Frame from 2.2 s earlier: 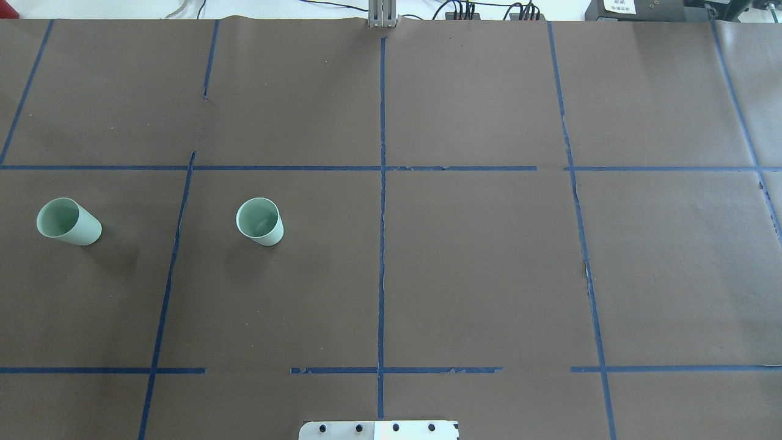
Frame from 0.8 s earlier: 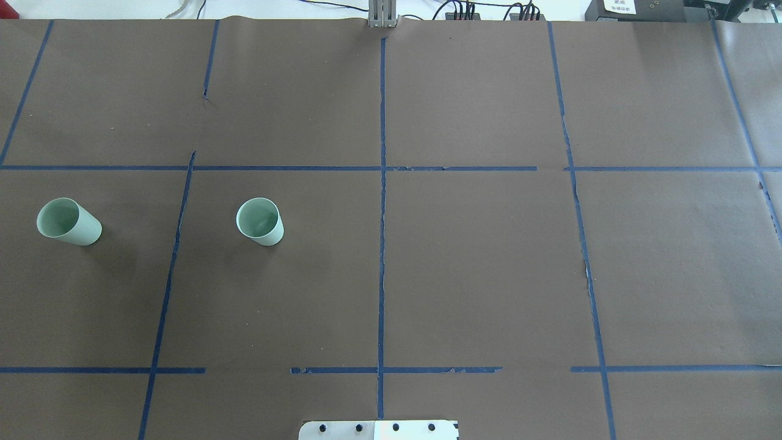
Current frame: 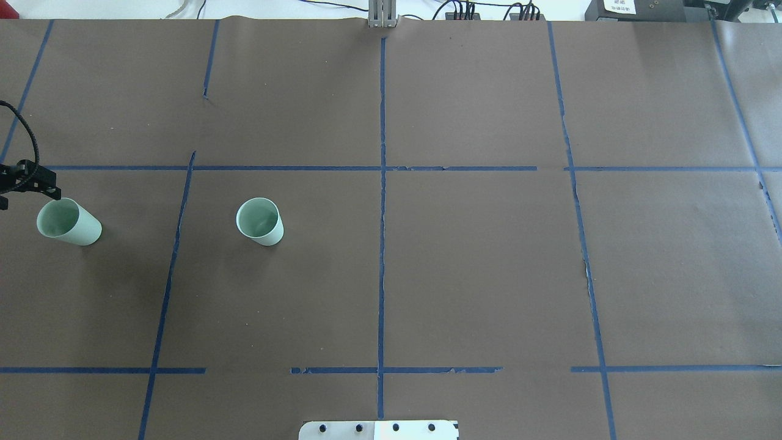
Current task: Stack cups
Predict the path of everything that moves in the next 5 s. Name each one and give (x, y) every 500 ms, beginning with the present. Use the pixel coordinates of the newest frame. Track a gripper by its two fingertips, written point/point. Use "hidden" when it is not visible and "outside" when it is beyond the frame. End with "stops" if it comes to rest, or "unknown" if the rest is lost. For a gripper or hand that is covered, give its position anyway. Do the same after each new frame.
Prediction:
pale green cup: (68, 221) (68, 221) (68, 221) (68, 221) (68, 222) (65, 225) (25, 175) (60, 140) (160, 134) (213, 165) (230, 177)
robot's left gripper: (7, 203)/(56, 195) (13, 213)/(61, 206) (18, 222)/(67, 217) (23, 230)/(71, 225) (44, 232)/(64, 230) (37, 233)/(38, 233) outside (1, 108)/(3, 107) (148, 152)/(150, 151) (204, 182)/(206, 182) (220, 196)/(221, 196)

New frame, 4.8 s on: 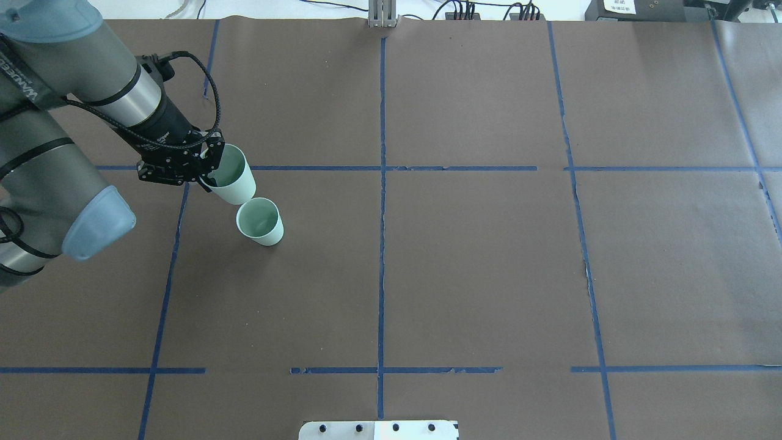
pale green cup: (227, 174) (236, 185) (244, 196) (248, 200) (256, 211) (258, 217) stops
robot's left gripper: (215, 192)/(217, 191) (229, 205)/(231, 204) (231, 211)/(233, 211) (230, 212)/(232, 212) (229, 213)/(234, 211) (208, 216)/(251, 200) (187, 186)/(237, 164) (119, 125)/(171, 102) (18, 107)/(73, 97) outside outside

